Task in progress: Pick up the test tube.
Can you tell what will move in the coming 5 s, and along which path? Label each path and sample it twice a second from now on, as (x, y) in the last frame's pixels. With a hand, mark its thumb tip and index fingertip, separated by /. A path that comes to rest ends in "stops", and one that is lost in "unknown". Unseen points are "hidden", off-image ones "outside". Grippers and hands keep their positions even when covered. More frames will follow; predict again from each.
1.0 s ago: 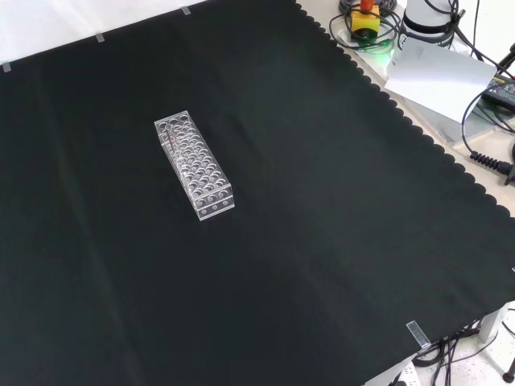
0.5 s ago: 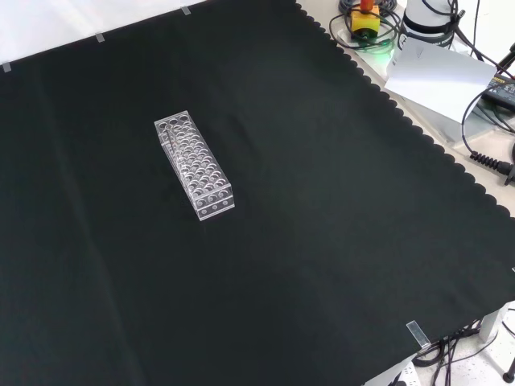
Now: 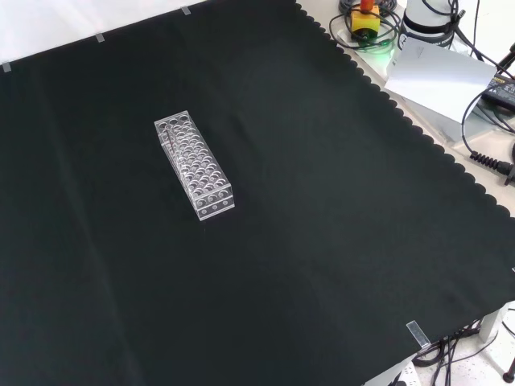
five-fingered robot hand: outside outside outside (212, 42)/(148, 30) (203, 69)/(146, 62) (195, 96)/(145, 95) (190, 116)/(146, 118) (192, 126)/(152, 128) (191, 131)/(158, 133) (190, 133)/(162, 134) (189, 138)/(160, 138)

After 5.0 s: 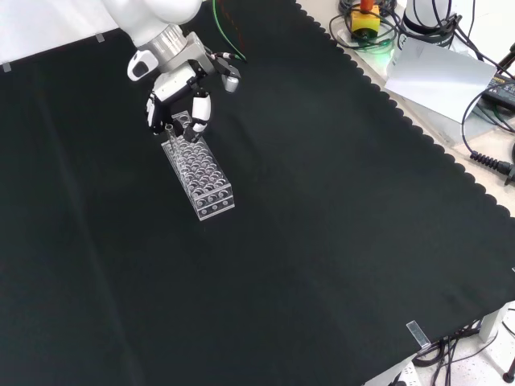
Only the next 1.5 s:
five-fingered robot hand: (189, 138)/(160, 138) (185, 138)/(159, 136) (182, 138)/(158, 135) (178, 138)/(157, 133)

